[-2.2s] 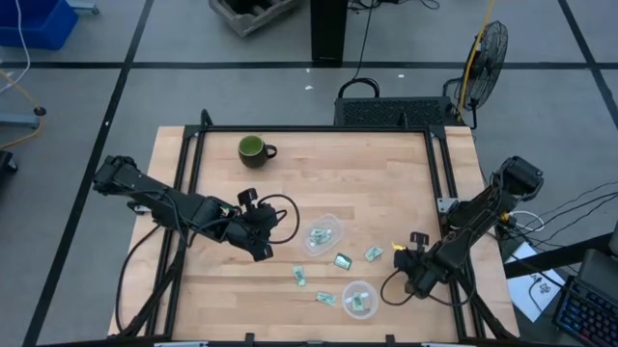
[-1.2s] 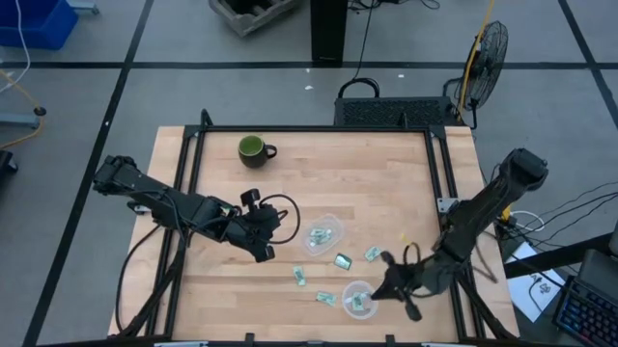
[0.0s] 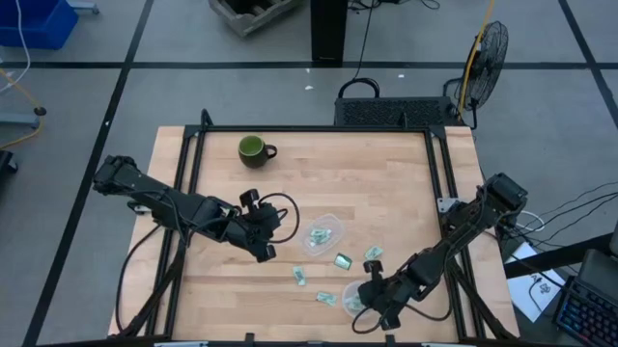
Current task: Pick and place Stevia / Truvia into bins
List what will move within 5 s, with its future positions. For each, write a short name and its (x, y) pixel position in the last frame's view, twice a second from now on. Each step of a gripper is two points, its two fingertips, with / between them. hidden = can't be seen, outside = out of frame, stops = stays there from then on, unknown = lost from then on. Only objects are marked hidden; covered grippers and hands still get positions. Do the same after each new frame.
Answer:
green sweetener packet: (299, 276) (299, 276) (299, 276) (299, 276) hidden hidden hidden hidden (321, 239) stops
robot's left gripper: (279, 220)/(280, 224) (279, 224)/(280, 228) (286, 265)/(286, 269) (296, 276)/(295, 280) (296, 270)/(294, 281) (302, 267)/(299, 279) (302, 273)/(302, 275) (313, 239)/(312, 242) (316, 233)/(316, 235) (322, 230)/(322, 239) (320, 218)/(320, 228)
robot's right gripper: (364, 303)/(364, 301) (363, 298)/(361, 291) (370, 268)/(369, 261) (378, 251)/(377, 245) (379, 251)/(377, 244) (379, 250)/(378, 243) (379, 250)/(378, 243) (380, 250)/(378, 243) (380, 249)/(378, 242) (379, 249)/(377, 243) (375, 255)/(374, 249)

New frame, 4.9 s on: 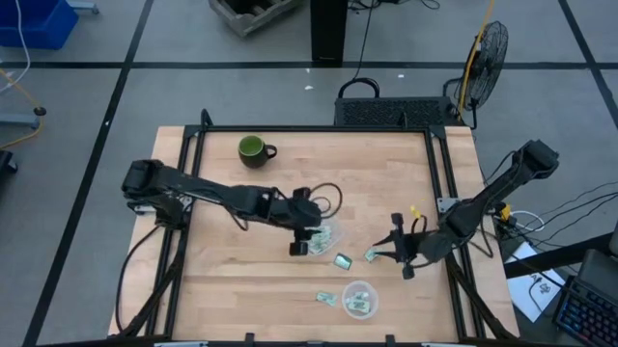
green sweetener packet: (373, 254) (373, 254) (372, 253) (372, 253) (372, 252) (371, 251) (370, 250) (366, 254) (363, 270) (363, 296) (361, 304)
robot's right gripper: (374, 252)/(373, 246) (382, 255)/(381, 249) (382, 253)/(381, 248) (379, 252)/(378, 247) (376, 253)/(375, 250) (376, 252)/(374, 245) (374, 249)/(372, 242) (371, 250)/(371, 249) (366, 268)/(366, 268) (358, 293)/(358, 293) (366, 297)/(366, 297)

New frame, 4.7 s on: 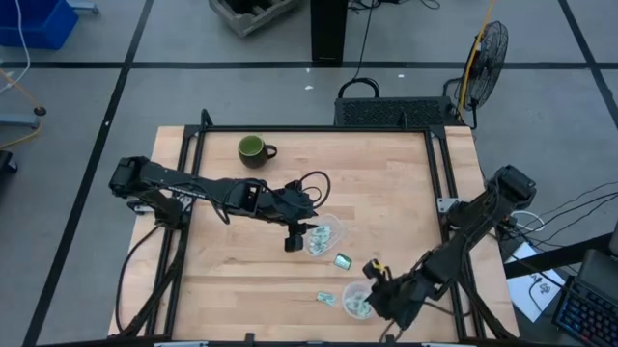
green sweetener packet: (326, 298) (326, 298) (326, 298) (326, 298) (326, 298) (326, 298) (326, 298) (326, 298) (327, 298) (324, 296) (323, 280)
robot's left gripper: (317, 215)/(318, 225) (317, 215)/(318, 225) (317, 215)/(317, 225) (315, 233)/(314, 243) (311, 288)/(306, 299) (322, 296)/(320, 306) (323, 291)/(320, 301) (324, 291)/(322, 301) (320, 292)/(317, 302) (319, 297)/(318, 298) (319, 269)/(319, 269)
robot's right gripper: (366, 301)/(366, 301) (364, 295)/(364, 294) (364, 296)/(362, 291) (366, 292)/(363, 286) (359, 269)/(358, 263) (362, 269)/(361, 263) stops

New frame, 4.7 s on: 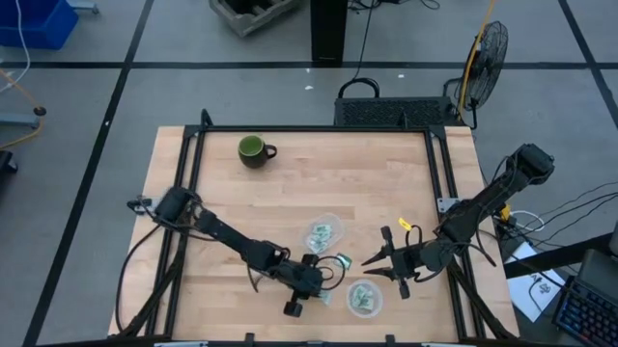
green sweetener packet: (323, 295) (324, 269) (326, 244) (328, 230) stops
robot's left gripper: (318, 296)/(318, 298) (315, 248)/(314, 251) (321, 228)/(321, 229) (324, 224)/(324, 231) (321, 206)/(321, 213) (309, 203)/(310, 210) stops
robot's right gripper: (364, 271)/(362, 265) (364, 271)/(362, 265) (364, 271)/(362, 265) (364, 271)/(362, 265) (350, 250)/(350, 245) (347, 261)/(346, 249) (342, 263)/(343, 251) (342, 264)/(343, 253) (343, 263)/(343, 255) (343, 261)/(343, 258) (365, 299)/(364, 296)

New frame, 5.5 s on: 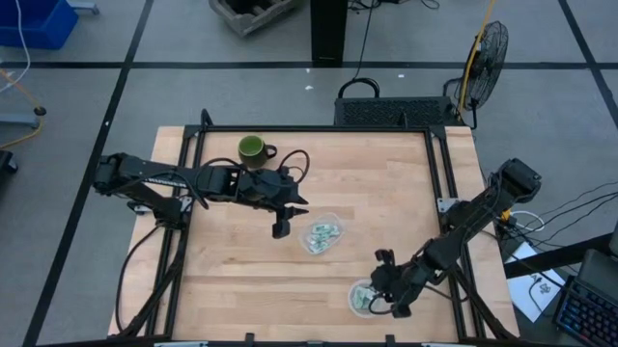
robot's left gripper: (308, 203)/(308, 211) (307, 204)/(308, 211) (269, 179)/(270, 187) (223, 179)/(222, 186) (200, 176)/(199, 183) (224, 185)/(222, 192) (238, 192)/(237, 199) (243, 200)/(243, 206) stops
robot's right gripper: (373, 296)/(371, 287) (377, 295)/(373, 284) (393, 252)/(389, 241) (416, 233)/(410, 222) (418, 230)/(412, 219) (402, 227)/(398, 216) (399, 229)/(395, 218) stops

